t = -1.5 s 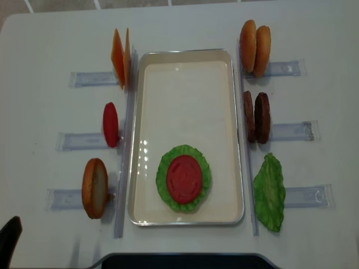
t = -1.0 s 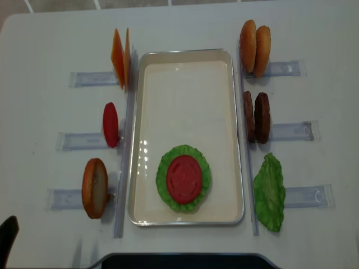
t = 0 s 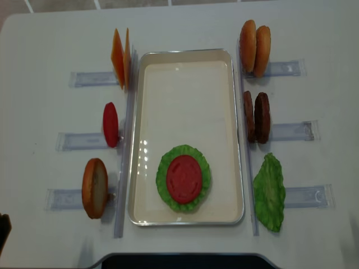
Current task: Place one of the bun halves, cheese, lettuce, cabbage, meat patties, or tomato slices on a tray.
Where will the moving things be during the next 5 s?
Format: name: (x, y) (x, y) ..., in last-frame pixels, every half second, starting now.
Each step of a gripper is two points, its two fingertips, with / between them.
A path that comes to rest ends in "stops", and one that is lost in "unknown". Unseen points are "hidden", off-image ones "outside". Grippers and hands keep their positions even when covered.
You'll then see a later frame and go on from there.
right gripper: outside outside (347, 61)/(358, 61) (330, 59)/(348, 59) (301, 55)/(331, 55) (270, 64)/(304, 63) (250, 91)/(282, 89) (240, 104)/(270, 101) (235, 104)/(265, 101) (233, 105)/(262, 102) (227, 117)/(256, 114)

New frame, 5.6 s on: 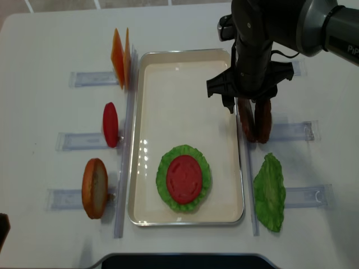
brown meat patty: (247, 117) (247, 117) (249, 116) (253, 116) (255, 105) (253, 87) (220, 127) (188, 147) (183, 155) (176, 159) (177, 163)
right gripper: (232, 113)/(259, 109) (232, 116)/(259, 112) (240, 115)/(257, 112) (248, 114)/(257, 112) (251, 99)/(258, 97) (251, 82)/(258, 81) (219, 122)/(227, 123) (187, 141)/(193, 144) (181, 148)/(186, 152) (174, 152)/(179, 157) (176, 156)/(180, 161)

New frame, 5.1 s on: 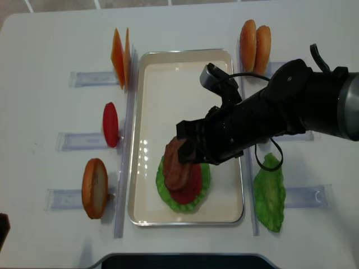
brown meat patty: (177, 163) (178, 164) (177, 170) (179, 171) (180, 172) (181, 172) stops
right gripper: (176, 157)/(181, 162) (176, 157)/(180, 162) (175, 163)/(179, 168) (172, 163)/(187, 171) (174, 159)/(197, 168) (190, 140)/(215, 144) (206, 121)/(232, 121) (230, 103)/(257, 100) (287, 90)/(307, 89) (344, 78)/(357, 78) (358, 84)/(358, 84)

